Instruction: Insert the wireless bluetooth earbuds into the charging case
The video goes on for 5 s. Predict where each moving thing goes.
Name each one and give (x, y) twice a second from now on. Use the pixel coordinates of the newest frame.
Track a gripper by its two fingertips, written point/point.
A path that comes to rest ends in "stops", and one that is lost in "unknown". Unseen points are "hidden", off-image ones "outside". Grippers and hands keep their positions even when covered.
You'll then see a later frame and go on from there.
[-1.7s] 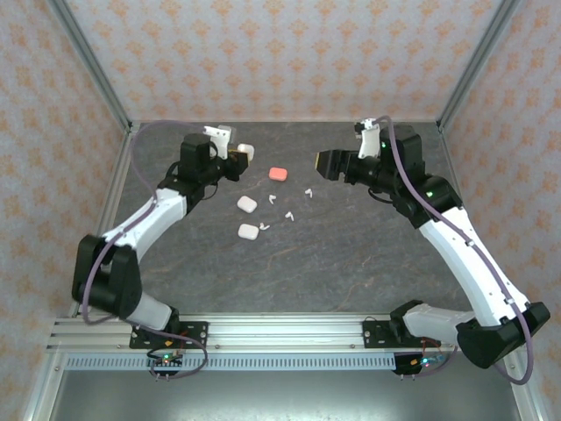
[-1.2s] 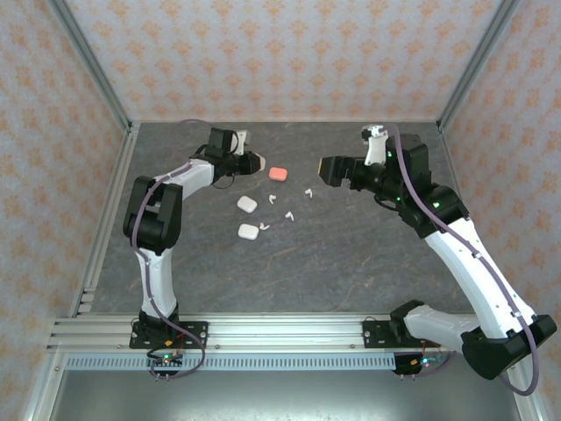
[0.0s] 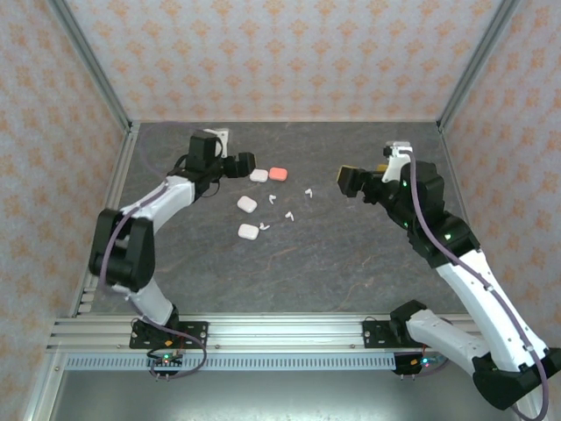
white charging case: (248, 232) (248, 232) (248, 232) (248, 232) (249, 233) (251, 234) (251, 234) hidden hidden (292, 179) (293, 180)
robot's left gripper: (228, 160)/(251, 160) (195, 160)/(226, 160) (181, 157)/(212, 156) (181, 160)/(212, 159) (180, 164)/(212, 163) (179, 165)/(211, 164) (179, 165)/(211, 163) (179, 165)/(211, 163) (179, 157)/(212, 158) (201, 143)/(227, 153) (258, 171)/(271, 188)
robot's right gripper: (345, 168)/(378, 167) (350, 172)/(383, 175) (320, 193)/(351, 190) (276, 209)/(299, 199) (245, 228)/(262, 215) (240, 234)/(254, 222) (244, 237)/(256, 226) (251, 238)/(259, 231) (256, 220)/(265, 213) (288, 188)/(297, 179) (294, 189)/(301, 176)

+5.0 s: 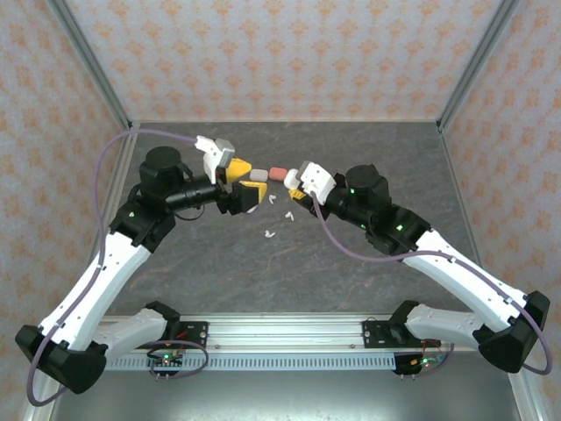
white charging case: (293, 180) (291, 182) (291, 183) (290, 182) (285, 179) (285, 178) (281, 178) (277, 178) (268, 178) stops
robot's left gripper: (251, 167)/(265, 185) (280, 181)/(288, 193) (287, 186)/(292, 193) (287, 185)/(290, 188) (282, 181)/(284, 184) (283, 180)/(285, 184) (283, 183)/(286, 187) (277, 182)/(279, 186) (266, 184)/(268, 189) stops
robot's right gripper: (295, 187)/(302, 175) (290, 193)/(296, 179) (291, 193)/(297, 180) (291, 204)/(307, 170) (297, 191)/(317, 164) (293, 177)/(311, 159) (293, 165)/(312, 150) (315, 155)/(334, 148) (288, 201)/(301, 199) (278, 202)/(290, 198) (269, 195)/(280, 191)

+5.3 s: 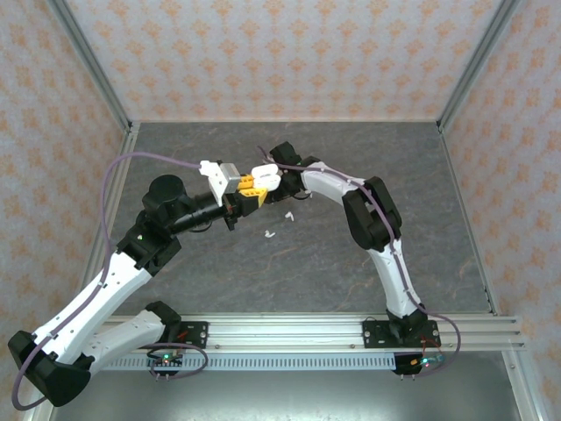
white charging case: (266, 178) (265, 177) (266, 180) (270, 182) (277, 182) stops
robot's left gripper: (263, 184)/(265, 189) (262, 183)/(265, 188) (262, 184)/(265, 189) (266, 189)/(269, 193) (275, 187)/(278, 191) (279, 187)/(282, 190) (279, 187)/(282, 190) (279, 188)/(281, 191) (278, 188)/(281, 192) (278, 186)/(281, 189) (280, 183)/(282, 187)
robot's right gripper: (265, 198)/(275, 194) (268, 198)/(275, 195) (272, 199)/(276, 197) (297, 164)/(302, 163) (305, 147)/(310, 145) (278, 164)/(282, 162) (276, 172)/(281, 169) (276, 176)/(280, 173) (277, 175)/(281, 172) (279, 172)/(284, 170) (280, 168)/(284, 165)

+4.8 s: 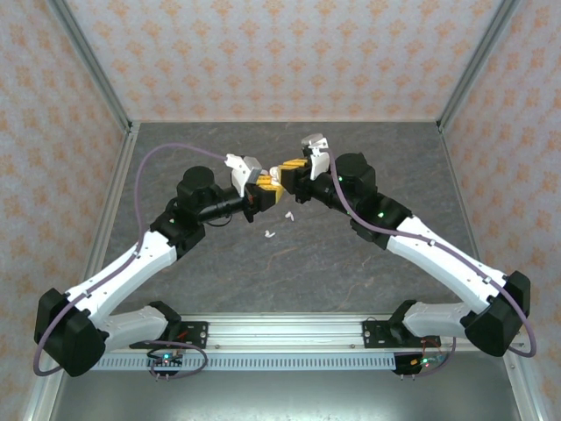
white charging case: (280, 180) (280, 180) (281, 180) (282, 180) (282, 179) (283, 179) (279, 176) (272, 172) stops
robot's left gripper: (279, 184)/(282, 187) (280, 183)/(282, 187) (280, 183)/(282, 187) (280, 184)/(283, 188) (280, 184)/(283, 188) (280, 185)/(283, 189) (276, 181)/(279, 184) (270, 178)/(273, 182) stops
robot's right gripper: (280, 168)/(284, 165) (279, 169)/(284, 166) (278, 170)/(282, 167) (281, 174)/(285, 171) (278, 178)/(282, 175) (277, 166)/(292, 156) (309, 152)/(330, 148) (313, 184)/(331, 185) (304, 185)/(320, 184) (299, 192)/(312, 190) (300, 194)/(312, 192)

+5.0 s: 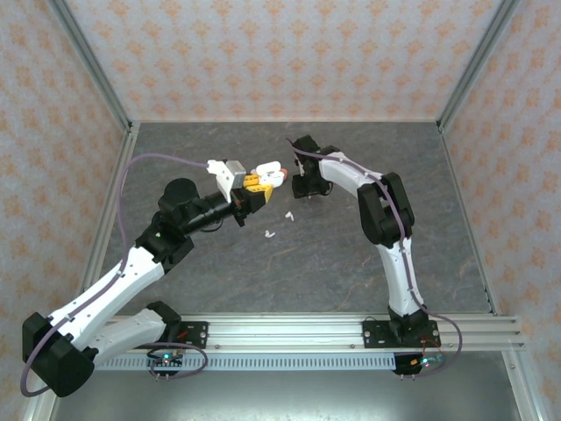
white charging case: (270, 175) (270, 176) (271, 176) (277, 176) (281, 177) stops
white earbud: (309, 194) (309, 194) hidden hidden hidden (288, 177) (288, 178) (288, 178) hidden hidden hidden
robot's left gripper: (268, 181)/(271, 185) (267, 183)/(271, 186) (268, 182)/(271, 186) (275, 181)/(278, 184) stops
robot's right gripper: (300, 194)/(312, 192) (305, 193)/(311, 192) (311, 184)/(317, 184) (310, 164)/(315, 162) (290, 169)/(295, 166) (288, 170)/(294, 167) (283, 172)/(295, 166) (294, 151)/(317, 145) (277, 175)/(289, 171) (275, 170)/(282, 167) (276, 170)/(282, 165)

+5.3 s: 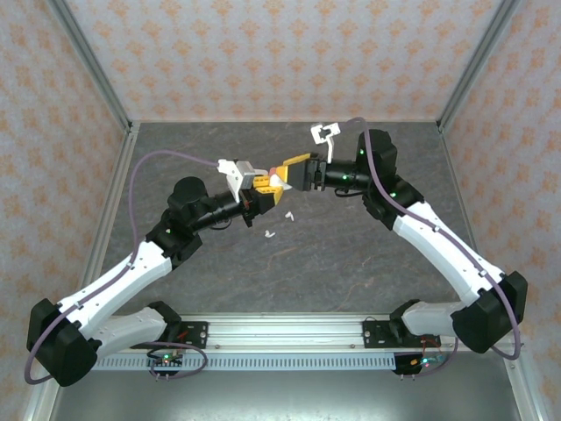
white charging case: (281, 182) (284, 180) (296, 169) (309, 179) (315, 185) (316, 182) (316, 179) (316, 179) hidden (316, 179) (316, 179)
robot's left gripper: (278, 183)/(281, 187) (281, 181)/(284, 185) (293, 170)/(297, 173) (306, 181)/(310, 183) (314, 188)/(317, 189) (313, 180)/(318, 180) (304, 176)/(315, 178) (264, 159)/(281, 162) (198, 183)/(225, 180) (173, 192)/(204, 187) (168, 199)/(200, 195)
robot's right gripper: (277, 171)/(284, 165) (292, 160)/(309, 159) (333, 178)/(360, 189) (347, 186)/(375, 197) (349, 191)/(378, 202) (350, 192)/(379, 203) (350, 192)/(379, 203) (328, 197)/(357, 203) (263, 208)/(288, 202) (241, 213)/(261, 202) (240, 211)/(256, 202)

